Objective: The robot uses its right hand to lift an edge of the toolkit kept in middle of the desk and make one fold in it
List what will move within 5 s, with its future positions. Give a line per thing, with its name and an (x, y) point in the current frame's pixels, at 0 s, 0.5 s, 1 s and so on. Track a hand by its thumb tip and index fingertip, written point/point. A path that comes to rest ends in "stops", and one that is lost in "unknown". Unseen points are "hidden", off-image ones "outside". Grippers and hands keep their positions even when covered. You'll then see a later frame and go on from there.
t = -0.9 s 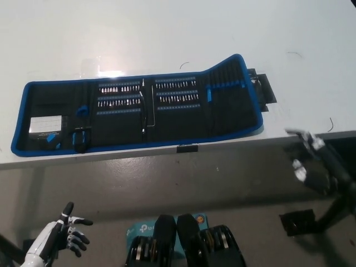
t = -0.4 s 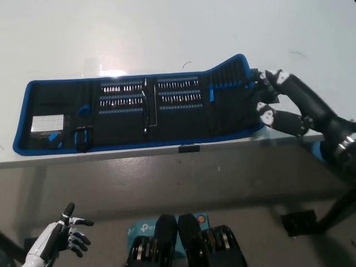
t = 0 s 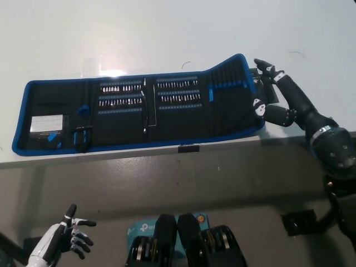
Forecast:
black toolkit case with blue trim: (140, 111) (140, 111) (131, 111) (132, 112) (132, 113) (132, 113) (123, 113) (111, 112) (107, 113) (101, 113) (102, 112)
left hand: (75, 205)/(96, 224) (74, 206)/(95, 225) (70, 206)/(92, 226) (71, 206)/(94, 225) (72, 205)/(94, 225) (73, 206)/(96, 225) (75, 204)/(97, 223) (74, 201)/(96, 220) (80, 199)/(100, 217) (89, 198)/(108, 219) (90, 199)/(110, 220)
right hand: (253, 93)/(255, 60) (263, 95)/(276, 63) (226, 107)/(239, 80) (241, 111)/(252, 88) (243, 115)/(239, 109) (241, 115)/(233, 115) (223, 99)/(216, 96) (179, 112)/(172, 108) (152, 146)/(145, 145) (135, 150)/(129, 149) (136, 145)/(123, 115)

